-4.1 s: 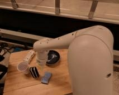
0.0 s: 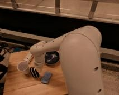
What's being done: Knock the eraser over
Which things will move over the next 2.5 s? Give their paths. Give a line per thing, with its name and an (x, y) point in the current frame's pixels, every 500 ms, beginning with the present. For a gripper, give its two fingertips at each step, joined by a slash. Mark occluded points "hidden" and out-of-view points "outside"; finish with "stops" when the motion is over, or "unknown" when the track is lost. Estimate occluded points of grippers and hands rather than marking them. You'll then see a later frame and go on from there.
black eraser with white stripes: (35, 73) (35, 73) (34, 73) (34, 72) (34, 71) (35, 69)
robot's right gripper: (39, 72)/(40, 71) (40, 73)/(40, 72) (40, 73)/(41, 72) (39, 72)/(39, 72) (33, 70)/(34, 70) (32, 71)/(33, 70)

